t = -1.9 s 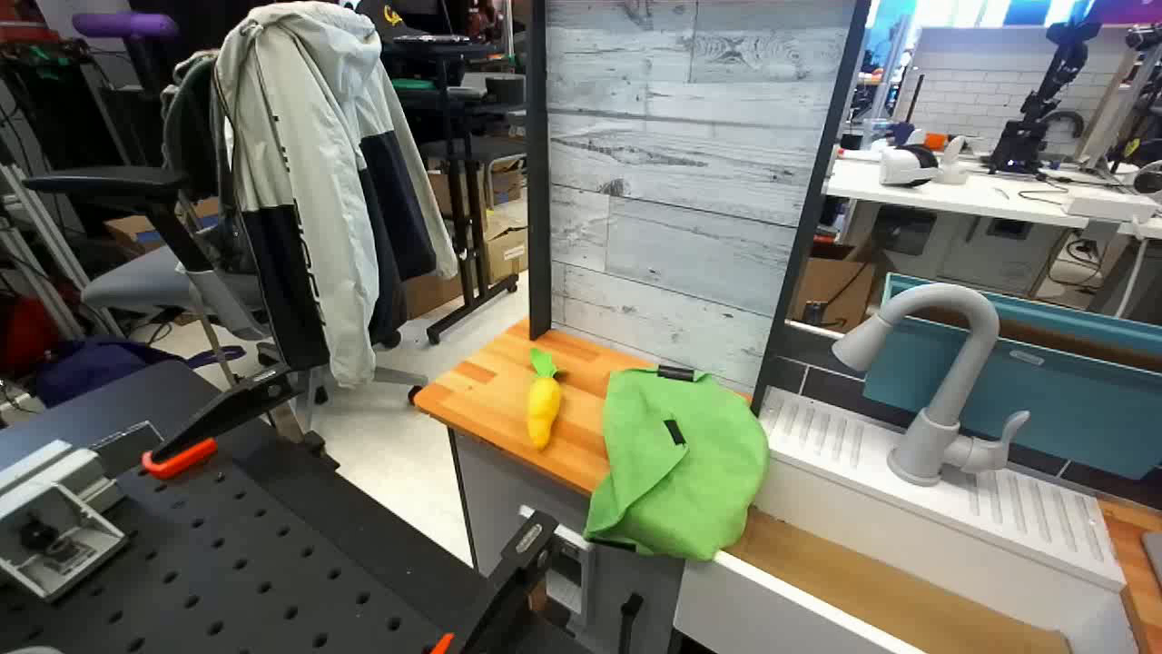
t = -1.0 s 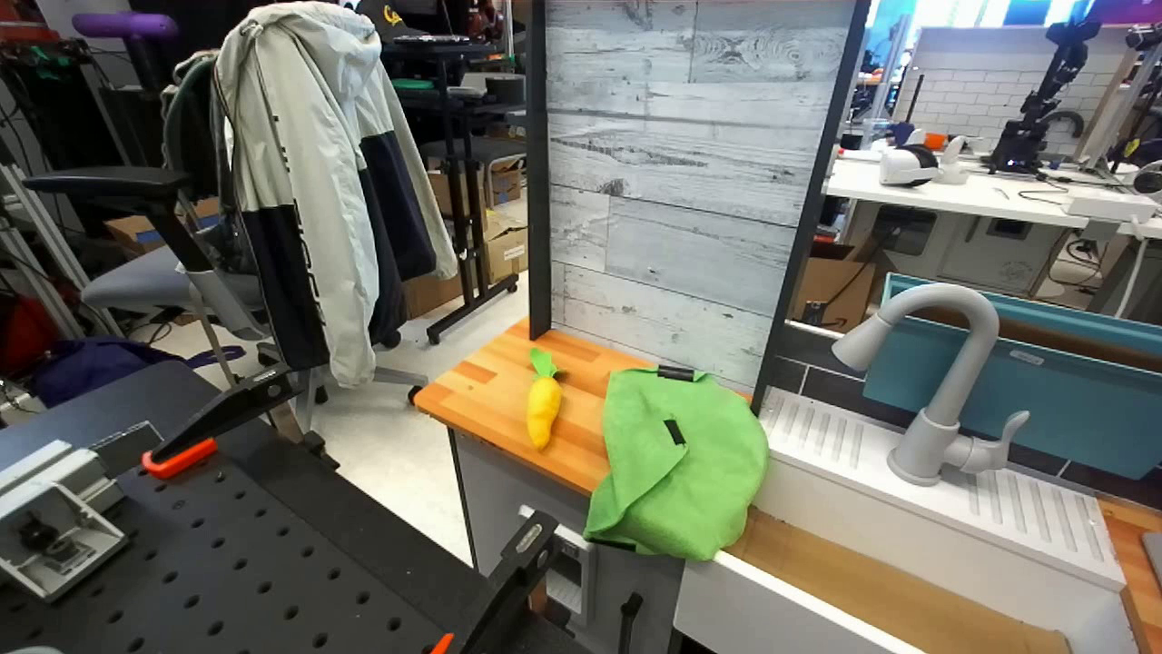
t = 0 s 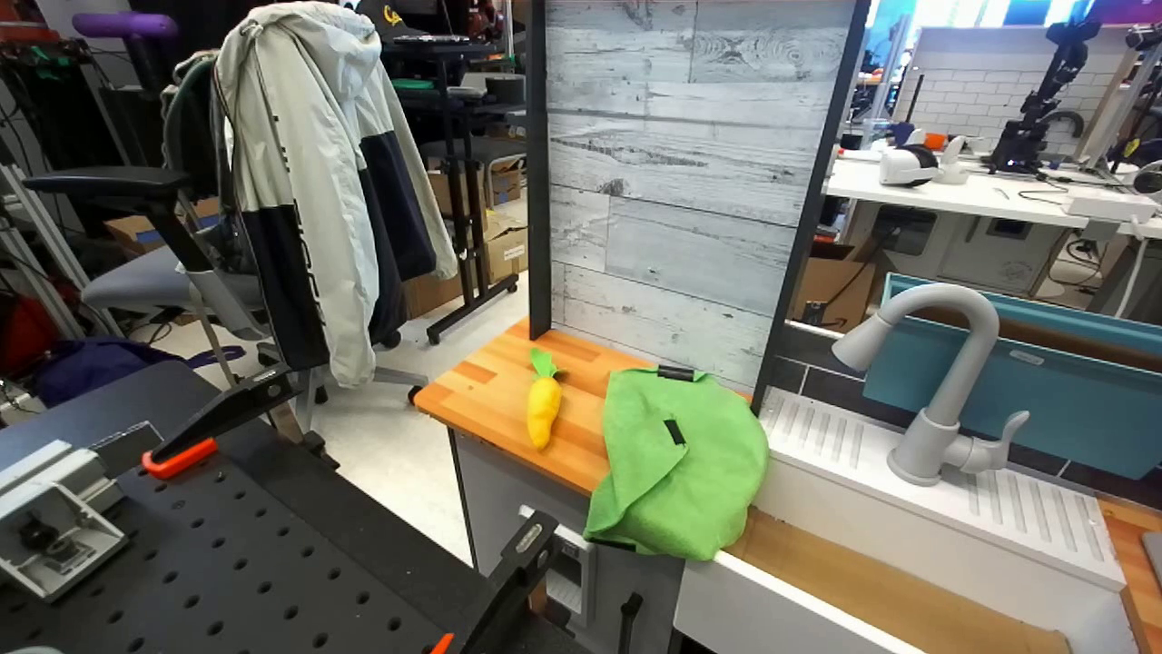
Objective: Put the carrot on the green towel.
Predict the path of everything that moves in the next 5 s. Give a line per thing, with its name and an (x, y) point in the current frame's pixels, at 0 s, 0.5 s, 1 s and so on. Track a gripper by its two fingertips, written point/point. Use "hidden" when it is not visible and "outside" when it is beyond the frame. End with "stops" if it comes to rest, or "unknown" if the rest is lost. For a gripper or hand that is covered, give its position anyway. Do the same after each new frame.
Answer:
gripper: outside outside outside outside outside outside (543, 123)/(455, 114) (563, 216)/(491, 199) (561, 285)/(499, 264) (572, 345)/(515, 323) (571, 388)/(514, 366)

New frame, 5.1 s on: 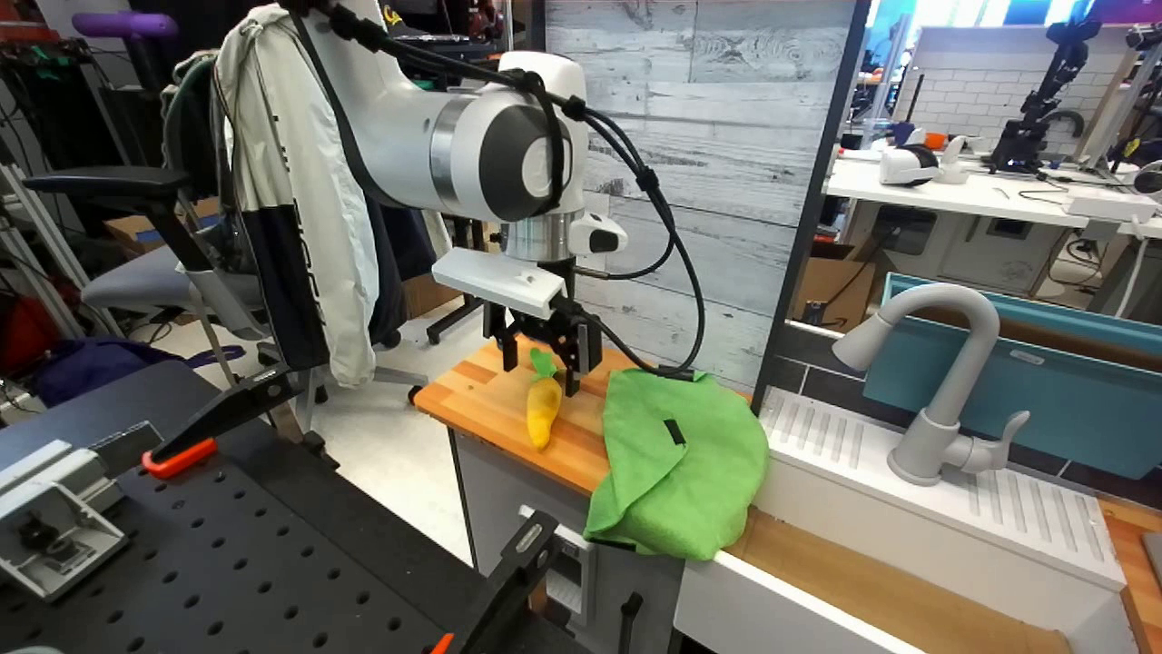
orange toy carrot with green leaves: (543, 403) (543, 403) (541, 403) (548, 413) (552, 416) (561, 408) (585, 376) (613, 362) (642, 379) (670, 404) (691, 437)
gripper: (570, 391)/(513, 369) (585, 396)/(526, 380) (600, 397)/(540, 385) (589, 402)/(557, 397) (577, 399)/(574, 398) (582, 391)/(579, 390) (606, 358)/(603, 357) (641, 339)/(638, 338) (676, 356)/(673, 355) (710, 385)/(707, 383) (739, 419)/(735, 417)

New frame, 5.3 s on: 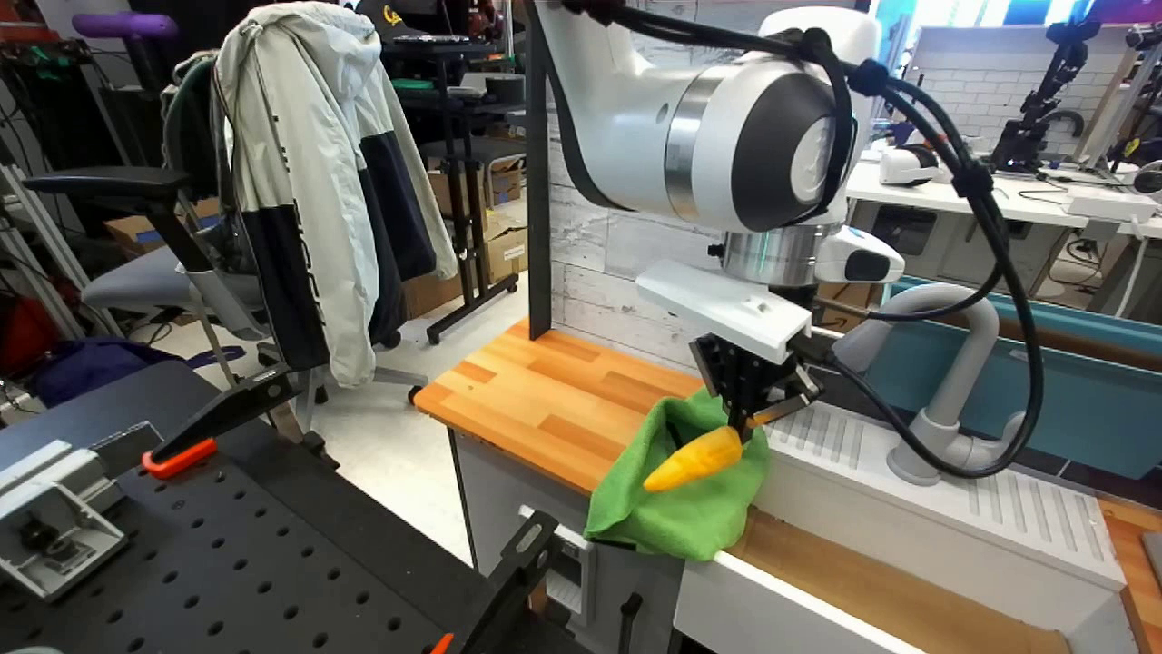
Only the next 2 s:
orange toy carrot with green leaves: (701, 456) (696, 478) stops
gripper: (741, 440)/(737, 438) (734, 466)/(730, 464) (755, 474)/(717, 448) (774, 465)/(709, 422) (780, 431)/(717, 387)

